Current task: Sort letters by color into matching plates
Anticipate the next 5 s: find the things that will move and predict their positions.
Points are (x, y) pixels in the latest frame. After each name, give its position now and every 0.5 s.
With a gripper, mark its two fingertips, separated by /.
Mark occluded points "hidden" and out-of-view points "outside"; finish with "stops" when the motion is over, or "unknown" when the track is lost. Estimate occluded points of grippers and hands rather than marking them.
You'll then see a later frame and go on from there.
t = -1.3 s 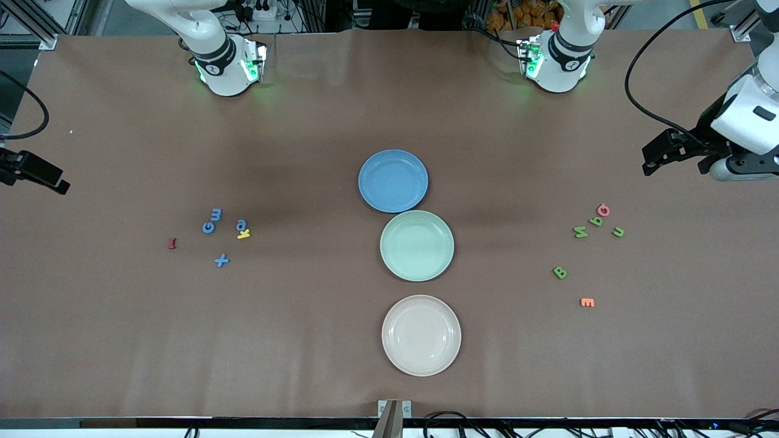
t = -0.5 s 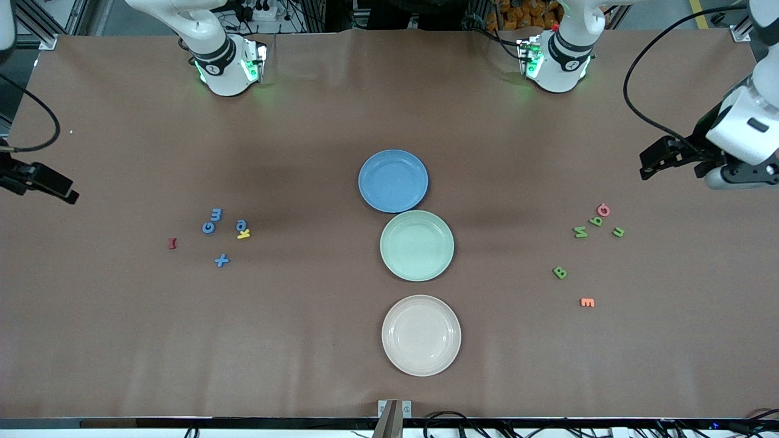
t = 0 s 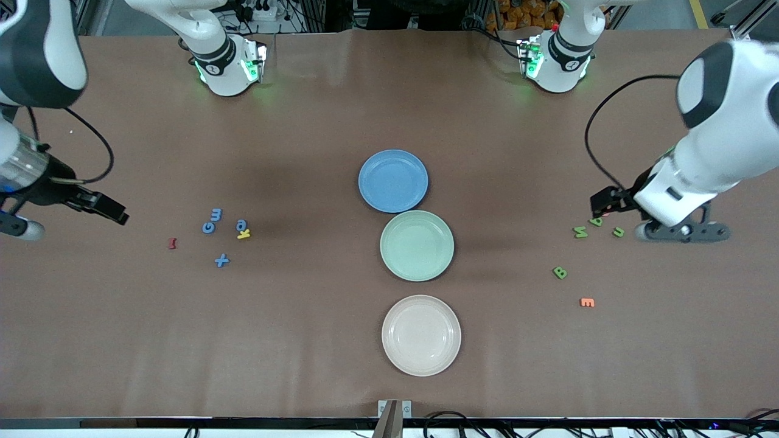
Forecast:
robot's left gripper: (596, 215)/(640, 216) (569, 241)/(608, 242) (570, 256)/(606, 254) (570, 256)/(606, 254) (570, 256)/(606, 254) (572, 258)/(598, 257) (576, 259)/(592, 257) (583, 258)/(585, 258) (583, 258)/(584, 258) (573, 261)/(574, 261) (573, 264)/(573, 264)
robot's right gripper: (85, 208)/(124, 220) (142, 228)/(176, 241) (173, 241)/(208, 236) (184, 256)/(214, 236) (192, 268)/(218, 244) (201, 271)/(226, 248) (209, 274)/(233, 251) (212, 274)/(232, 253) (213, 273)/(231, 255) (214, 272)/(230, 256) (217, 269)/(226, 261)

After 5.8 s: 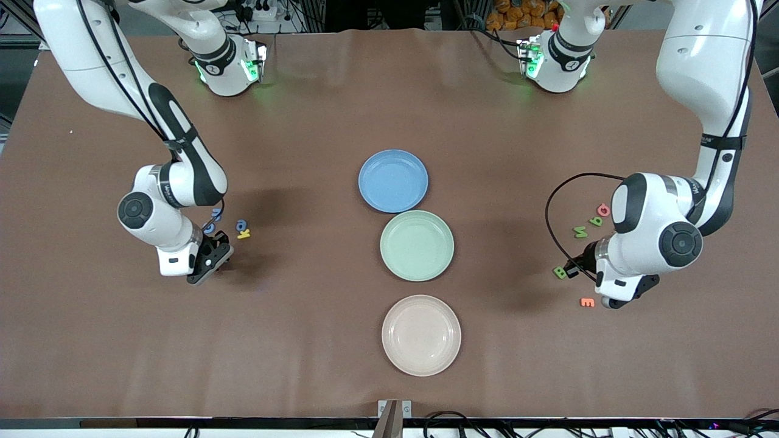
robot's left gripper: (571, 264)/(571, 263) (562, 264)/(570, 259) (558, 267)/(574, 256) (555, 267)/(569, 256) (560, 271)/(576, 259) (557, 275)/(572, 264) stops
robot's right gripper: (216, 267)/(225, 259) (219, 253)/(231, 247) (258, 236)/(270, 235) (311, 210)/(323, 211) (366, 183)/(377, 185) (377, 186)/(388, 188) (370, 188)/(391, 193) (328, 210)/(360, 215) (277, 235)/(311, 234) (230, 249)/(265, 242) (214, 246)/(246, 238)

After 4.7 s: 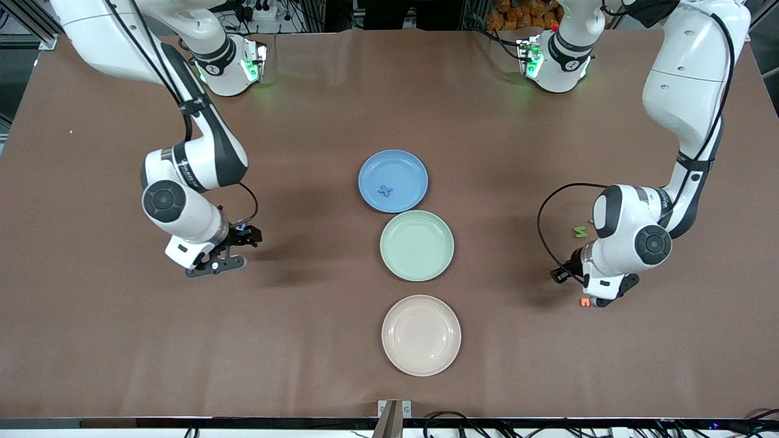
robot's left gripper: (554, 275)/(567, 265) (555, 274)/(564, 268) (555, 274)/(563, 269) (551, 276)/(559, 271) (529, 271)/(537, 267) (481, 255)/(489, 251) (445, 240)/(454, 236) (426, 242)/(446, 231) (443, 259)/(472, 244) (514, 262)/(545, 254) (554, 250)/(582, 245)
robot's right gripper: (220, 251)/(254, 244) (216, 243)/(247, 235) (218, 237)/(249, 228) (220, 232)/(251, 223) (224, 228)/(254, 218) (223, 230)/(251, 220) (225, 229)/(253, 219) (227, 226)/(253, 217) (231, 228)/(253, 219) (234, 228)/(249, 222) (234, 228)/(246, 223)

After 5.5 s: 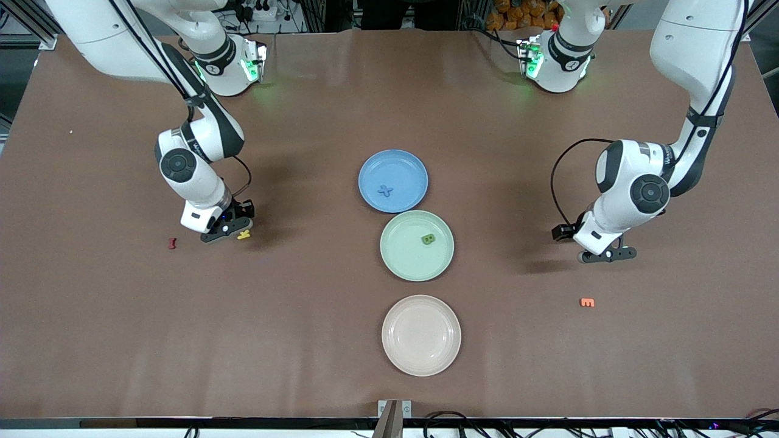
green letter N: hidden hidden hidden (581, 231) (581, 231) (581, 231) (581, 231) (581, 231) (580, 232) (578, 233) (560, 236)
robot's left gripper: (558, 239)/(586, 235) (568, 236)/(595, 233) (571, 235)/(597, 232) (570, 235)/(596, 232) (564, 235)/(590, 232) (563, 235)/(589, 232) (562, 233)/(587, 231) (562, 233)/(587, 231) (566, 233)/(583, 232) (569, 233)/(580, 233) (555, 237)/(567, 237)
robot's right gripper: (235, 228)/(245, 224) (235, 228)/(244, 224) (234, 229)/(244, 225) (232, 230)/(241, 226) (229, 230)/(238, 227) (245, 221)/(255, 219) (282, 210)/(292, 210) (330, 186)/(340, 186) (369, 180)/(378, 180) (370, 184)/(384, 186) (345, 195)/(376, 199)

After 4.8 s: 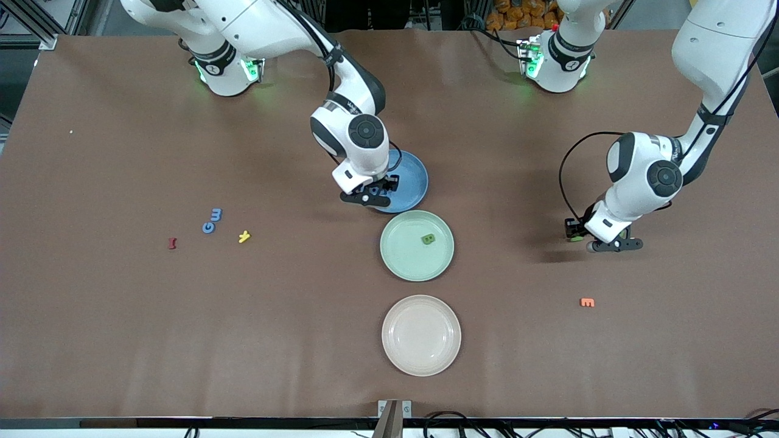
green letter N: (577, 235) (542, 237) hidden hidden hidden (436, 252) stops
robot's left gripper: (568, 235)/(579, 234) (533, 237)/(545, 237) (476, 230)/(488, 229) (438, 238)/(450, 236) (432, 247)/(445, 245) (433, 251)/(465, 244) (498, 251)/(532, 243) (549, 236)/(584, 237) (582, 220)/(615, 231) (575, 215)/(606, 228) (582, 215)/(612, 228)
robot's right gripper: (361, 188)/(385, 191) (318, 212)/(350, 215) (251, 242)/(285, 244) (176, 253)/(212, 253) (167, 241)/(201, 242) (172, 218)/(204, 218) (180, 220)/(211, 220) (188, 226)/(217, 226) (193, 228)/(217, 228) stops

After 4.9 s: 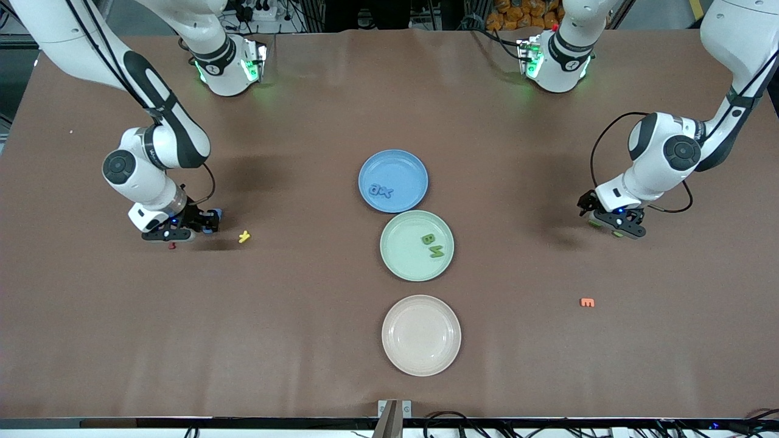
round blue letter G: (208, 227) (207, 227) (206, 227) hidden hidden (332, 191) hidden hidden hidden (376, 185) (376, 185)
robot's left gripper: (583, 215)/(612, 228) (580, 214)/(609, 227) (582, 215)/(608, 226) (582, 215)/(606, 226) (582, 216)/(604, 225) (587, 219)/(603, 226) (590, 221)/(602, 225) (593, 227)/(605, 232) (576, 238)/(588, 242) (547, 242)/(560, 244) (497, 239)/(509, 240)
robot's right gripper: (198, 229)/(215, 229) (201, 230)/(212, 230) (202, 231)/(213, 230) (217, 227)/(229, 228) (270, 216)/(281, 218) (322, 195)/(333, 197) (359, 181)/(371, 184) (373, 182)/(384, 185) (366, 183)/(389, 189) (337, 199)/(368, 204) (286, 229)/(319, 232)

